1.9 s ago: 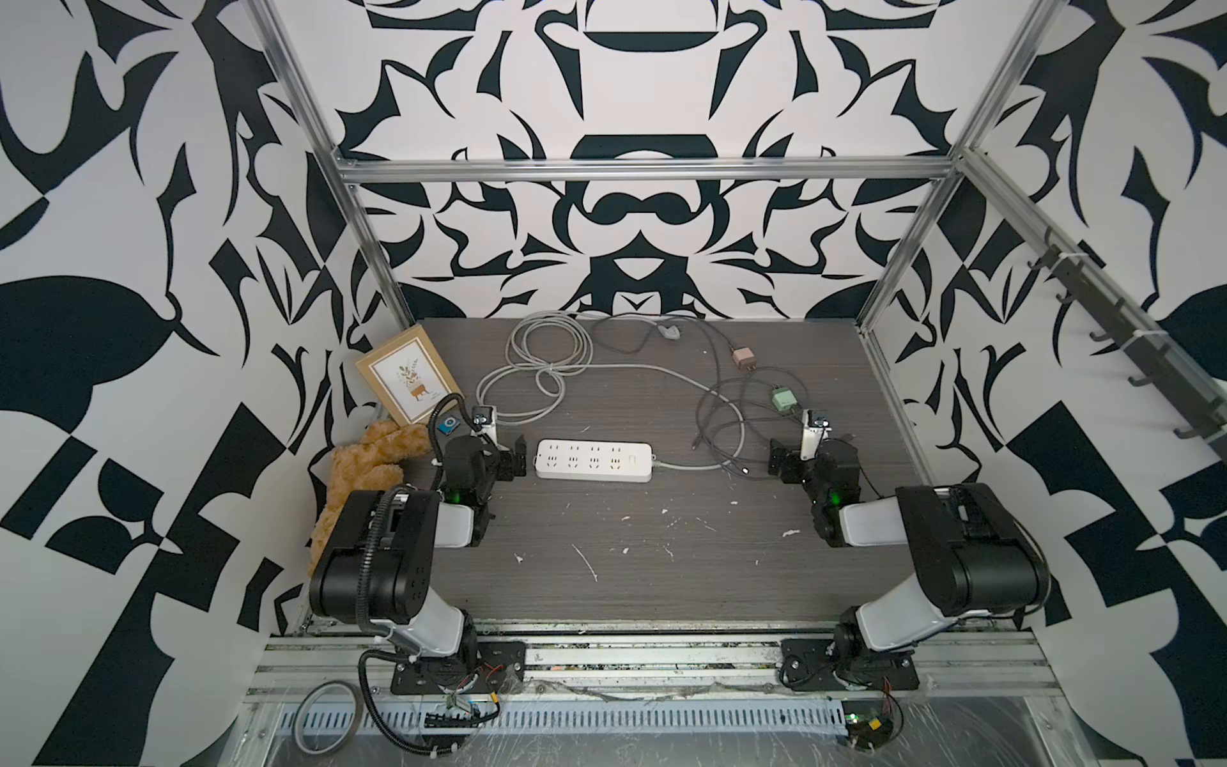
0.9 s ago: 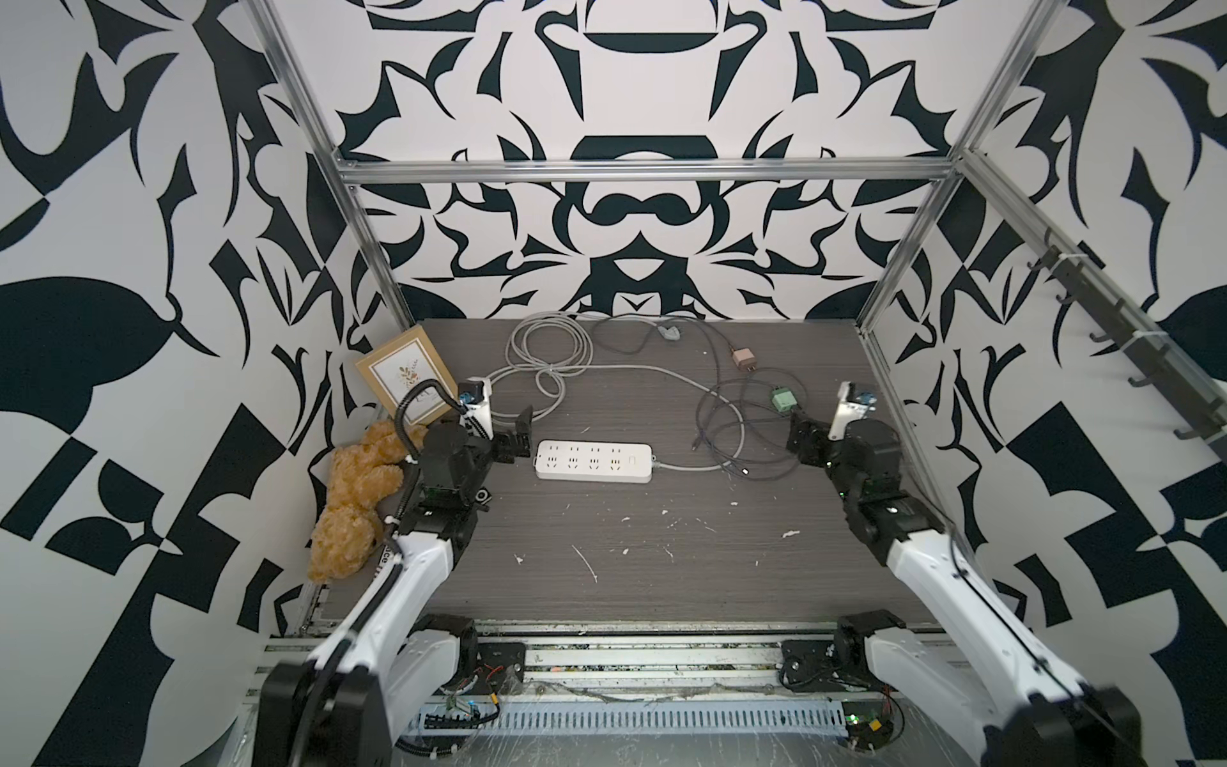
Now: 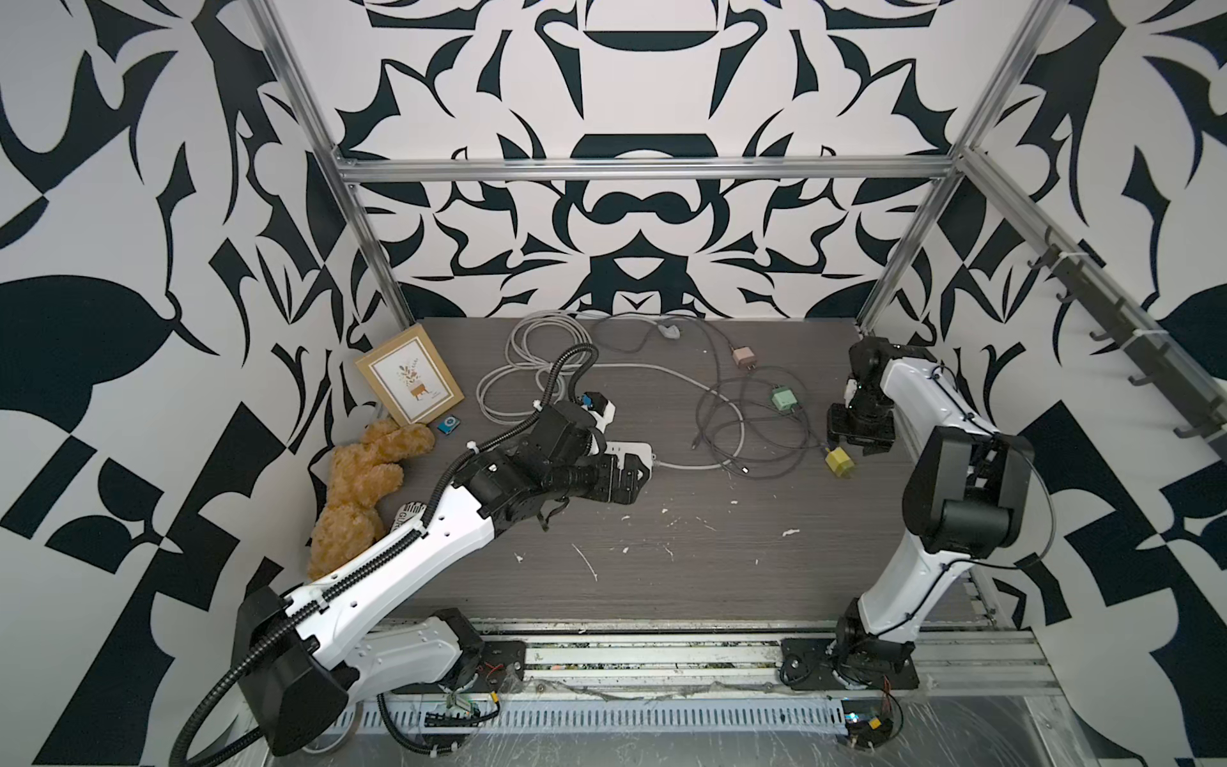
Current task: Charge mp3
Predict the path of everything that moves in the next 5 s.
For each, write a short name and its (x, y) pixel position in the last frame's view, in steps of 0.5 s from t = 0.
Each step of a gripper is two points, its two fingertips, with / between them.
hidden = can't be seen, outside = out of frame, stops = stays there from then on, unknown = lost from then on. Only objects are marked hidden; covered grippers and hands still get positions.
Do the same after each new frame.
yellow charger plug: (838, 462) (838, 462) (833, 465) (812, 432) (761, 398) (728, 392) (724, 391) (726, 390) (719, 393) stops
dark grey charging cable: (755, 426) (755, 426) (755, 426) (755, 423) (745, 411) (735, 402) stops
robot's left gripper: (599, 467)/(647, 475) (594, 471)/(642, 480) (591, 473)/(639, 482) (597, 466)/(644, 475) (674, 428)/(711, 450) (702, 402)/(736, 425) (706, 393)/(730, 410) (718, 395)/(732, 407) (710, 394)/(724, 410) (701, 398)/(714, 415) (695, 391)/(724, 427)
robot's right gripper: (833, 447)/(863, 452) (823, 449)/(844, 452) (819, 461)/(840, 464) (817, 446)/(829, 451) (751, 379)/(757, 386) (725, 381)/(730, 389) (721, 382)/(726, 390) (723, 381)/(729, 388) (708, 380)/(721, 399) (704, 392)/(711, 401) (704, 395)/(710, 404)

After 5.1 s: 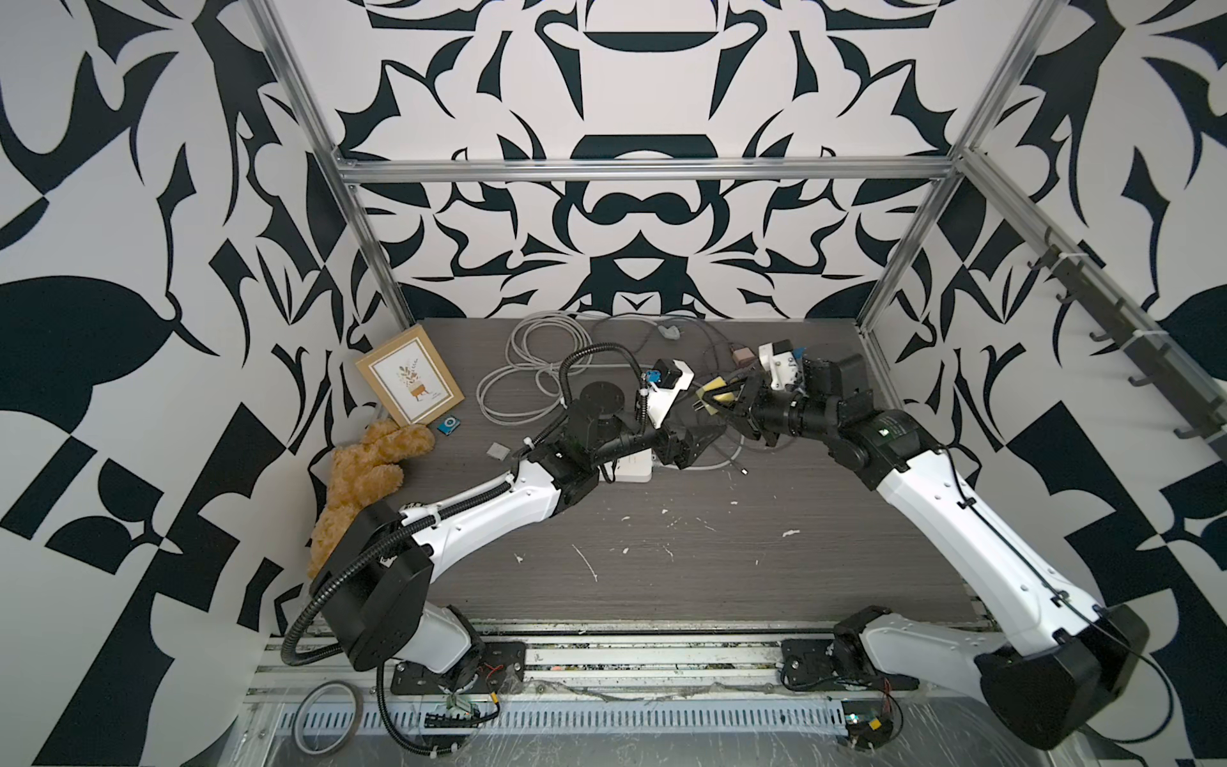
yellow charger plug: (717, 393) (719, 393) (717, 399) (721, 403) (714, 408) (709, 411) (704, 407) (672, 407) (633, 407) (619, 425) (620, 446)
dark grey charging cable: (730, 401) (730, 401) (730, 401) (730, 401) (733, 402) (734, 403) (734, 403) (720, 403) (701, 404) (690, 404) (686, 403)
robot's left gripper: (694, 390)/(723, 426) (702, 393)/(723, 416) (706, 398)/(720, 415) (708, 397)/(721, 414) (702, 405)/(715, 423) (698, 406)/(711, 426) (696, 402)/(710, 423) (555, 369)/(594, 367) (521, 445)/(566, 426) (505, 467)/(552, 444) (504, 472)/(551, 449)
robot's right gripper: (705, 397)/(710, 405) (706, 398)/(711, 406) (703, 405)/(709, 413) (698, 404)/(707, 418) (700, 403)/(712, 421) (702, 402)/(710, 417) (702, 403)/(707, 411) (755, 340)/(767, 339) (638, 369)/(645, 362) (614, 417)/(619, 409) (612, 451)/(617, 442)

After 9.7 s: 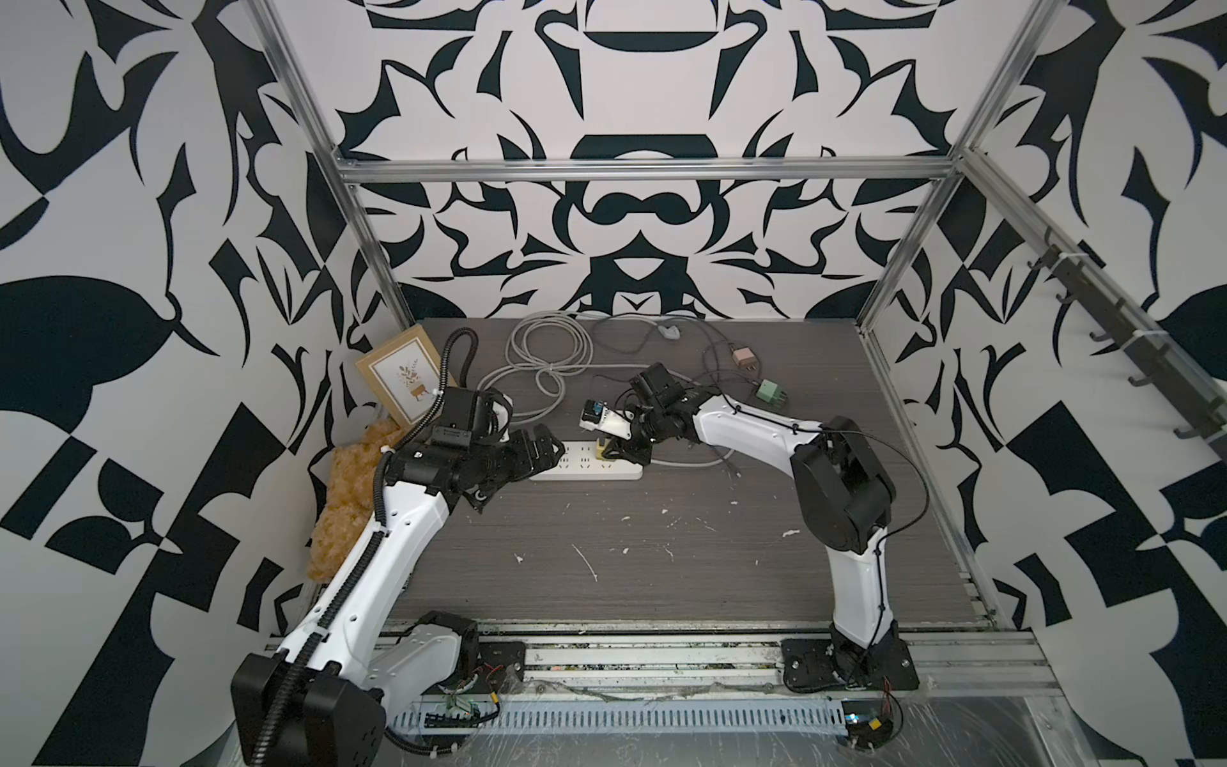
robot's left gripper: (518, 468)/(562, 449) (518, 468)/(562, 449) (519, 470)/(562, 451) (521, 469)/(565, 451) (522, 468)/(565, 450) (522, 467)/(565, 449) (522, 465)/(565, 447) (522, 463)/(565, 445) (526, 459)/(568, 442) (578, 404)/(614, 392) (603, 401)/(623, 393)
robot's right gripper: (602, 455)/(604, 444) (604, 459)/(605, 447) (606, 461)/(607, 449) (605, 463)/(606, 452) (606, 465)/(608, 454) (607, 460)/(611, 450) (617, 467)/(626, 452) (621, 480)/(639, 452) (626, 488)/(645, 458) (689, 394)/(717, 402) (678, 397)/(701, 415)

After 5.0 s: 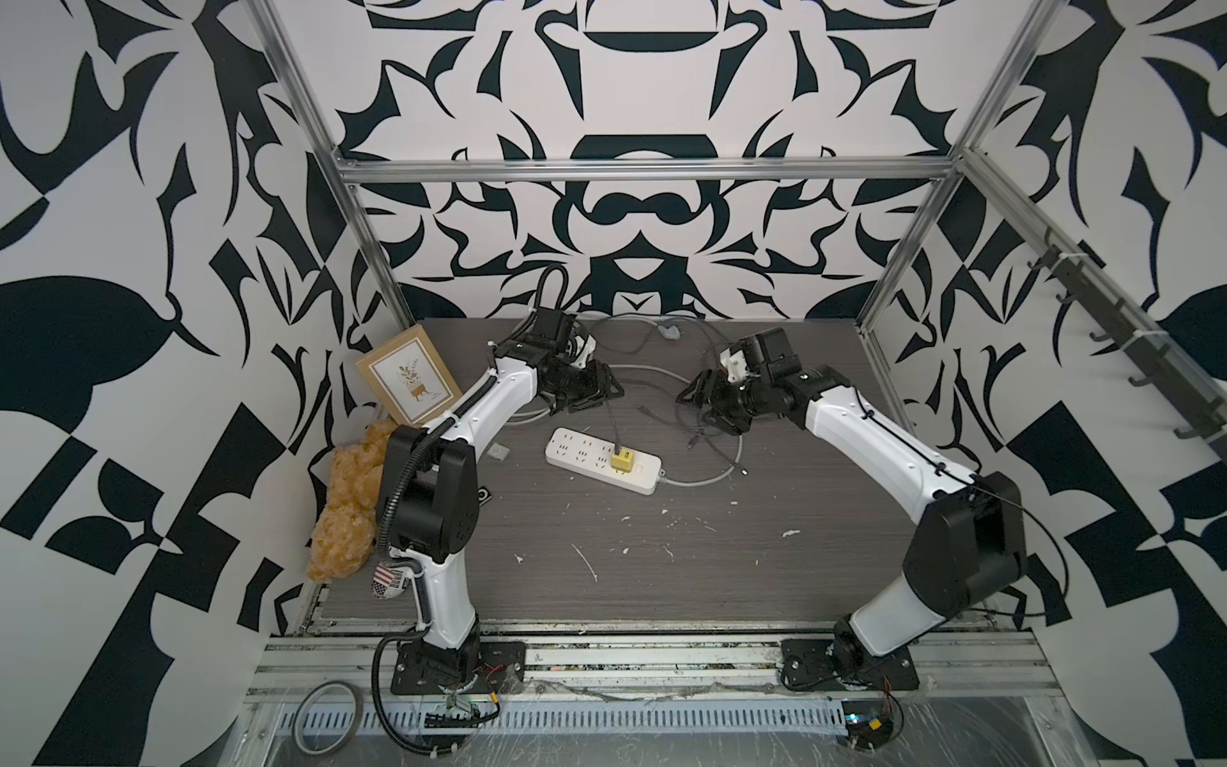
dark grey charging cable: (686, 412) (686, 411) (688, 411) (690, 412) (690, 411) (689, 410) (679, 405) (670, 397) stops
robot's left gripper: (601, 402)/(623, 393) (623, 395)/(625, 395) (627, 395)/(629, 394) (627, 397)/(629, 397) (626, 401)/(628, 401) (623, 410)/(625, 410) (609, 412)/(635, 404) (561, 394)/(598, 378) (668, 457)/(710, 455) (679, 447)/(721, 437) (678, 414)/(706, 403)
robot's right gripper: (678, 398)/(701, 415) (671, 390)/(690, 407) (672, 382)/(691, 398) (677, 394)/(697, 391) (674, 404)/(688, 398) (685, 396)/(685, 395) (682, 330)/(683, 330) stops

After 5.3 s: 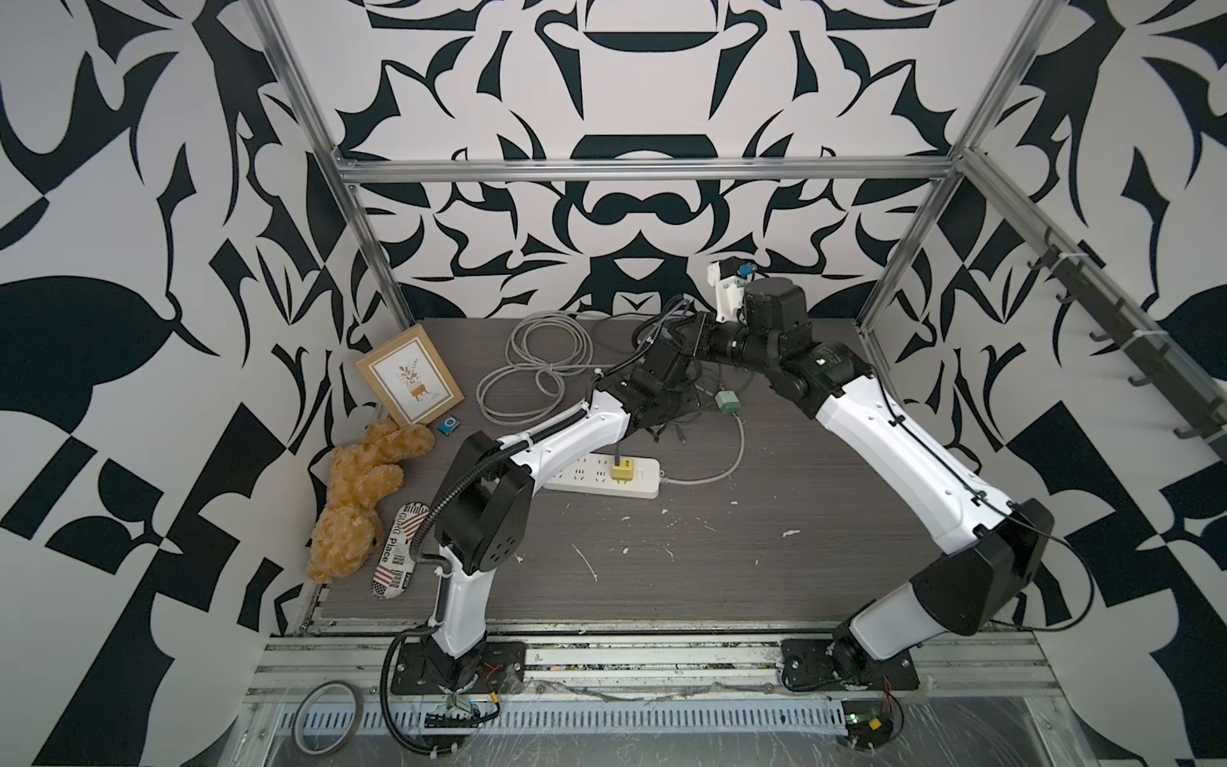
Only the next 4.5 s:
robot's left gripper: (681, 397)/(688, 394) (680, 392)/(689, 388) (672, 393)/(699, 379) (688, 398)/(709, 387) (680, 415)/(705, 402) (678, 387)/(695, 380) (680, 382)/(683, 382) (687, 356)/(689, 355) (690, 360)/(692, 359) (640, 358)/(670, 339)
robot's right gripper: (668, 326)/(669, 326) (675, 330)/(676, 330) (674, 335)/(674, 336) (671, 342)/(672, 343) (667, 345)/(668, 345) (667, 341)/(667, 342) (724, 344)/(737, 352) (713, 423)/(731, 413) (693, 400)/(701, 395) (717, 324)/(718, 323)

